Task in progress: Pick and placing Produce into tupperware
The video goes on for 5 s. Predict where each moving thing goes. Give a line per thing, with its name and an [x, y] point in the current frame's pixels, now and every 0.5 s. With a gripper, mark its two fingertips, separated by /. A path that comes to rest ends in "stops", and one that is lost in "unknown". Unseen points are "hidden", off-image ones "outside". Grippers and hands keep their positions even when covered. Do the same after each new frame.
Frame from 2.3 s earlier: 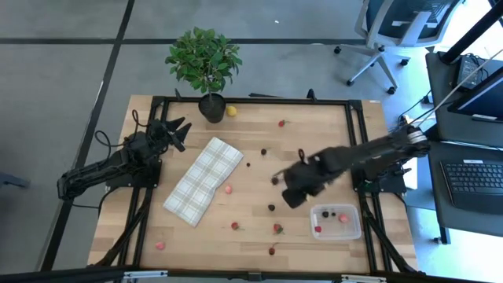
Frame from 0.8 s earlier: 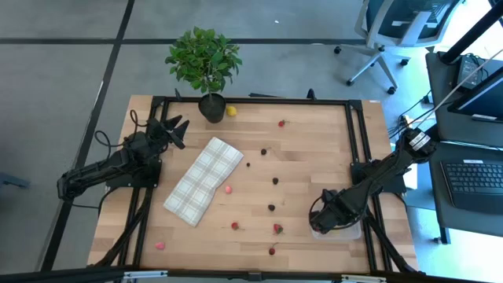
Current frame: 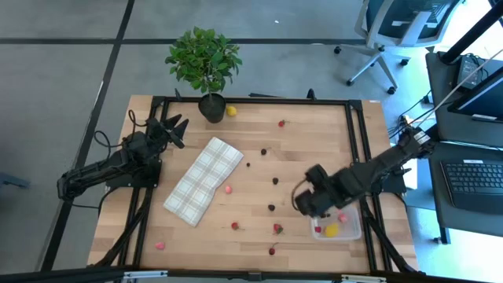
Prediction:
robot's right gripper: [306, 196]/[318, 189] [279, 172]/[289, 167] [269, 181]/[277, 174] [271, 187]/[279, 179] [274, 184]/[279, 180] [276, 183]/[277, 182] [276, 182]/[277, 181] [270, 184]/[277, 177] [262, 181]/[270, 173] [265, 182]/[271, 175] [268, 181]/[271, 176]

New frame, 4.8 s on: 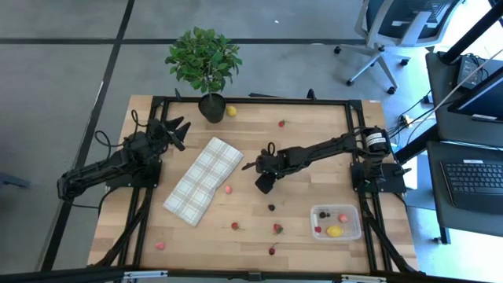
robot's right gripper: [267, 181]/[272, 176] [268, 180]/[271, 177] [280, 183]/[283, 179] [302, 212]/[307, 208] [327, 219]/[332, 215] [331, 217]/[336, 213] [325, 221]/[334, 213] [289, 222]/[295, 210] [277, 233]/[280, 220] [278, 235]/[281, 222] [278, 239]/[281, 221]

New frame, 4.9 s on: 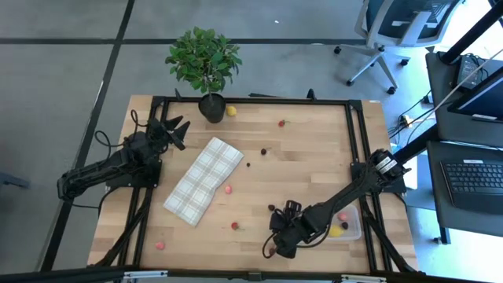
robot's right gripper: [278, 238]/[281, 221] [277, 236]/[280, 219] [276, 237]/[280, 220] [277, 236]/[280, 222] [279, 232]/[280, 226] [300, 220]/[303, 214] [326, 223]/[332, 219] [324, 223]/[331, 219] [324, 224]/[334, 218] [301, 235]/[306, 222] [277, 251]/[275, 238]

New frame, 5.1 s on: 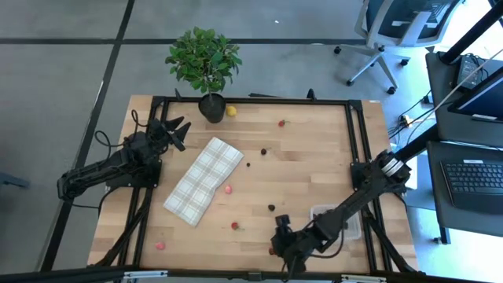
robot's right gripper: [275, 255]/[272, 242] [270, 258]/[266, 246] [273, 257]/[269, 245] [272, 258]/[268, 246] [270, 257]/[267, 249] [271, 254]/[269, 248] [296, 226]/[296, 220] [328, 223]/[329, 217] [328, 223]/[329, 217] [327, 226]/[330, 214] [288, 241]/[287, 225]

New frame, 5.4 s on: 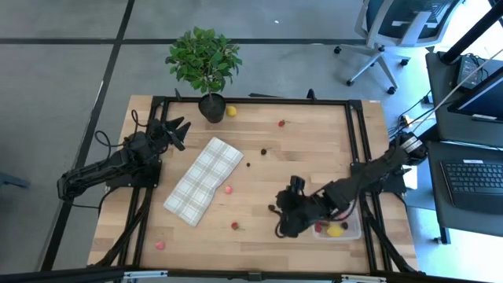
robot's right gripper: [273, 212]/[276, 198] [275, 181]/[279, 171] [277, 182]/[282, 174] [263, 185]/[269, 175] [267, 207]/[270, 190] [268, 207]/[271, 190] [270, 216]/[273, 199] [271, 214]/[273, 200] [271, 210]/[272, 204] [275, 206]/[277, 201] [324, 220]/[329, 218]

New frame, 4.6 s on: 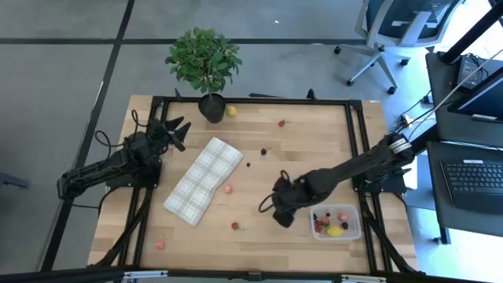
robot's right gripper: [284, 207]/[287, 203] [324, 220]/[330, 218] [322, 226]/[329, 223] [319, 224]/[330, 219] [286, 171]/[297, 167] [282, 120]/[292, 118] [275, 121]/[283, 119] [277, 125]/[285, 122] [276, 120]/[285, 117] [278, 124]/[286, 121] [278, 124]/[287, 121]

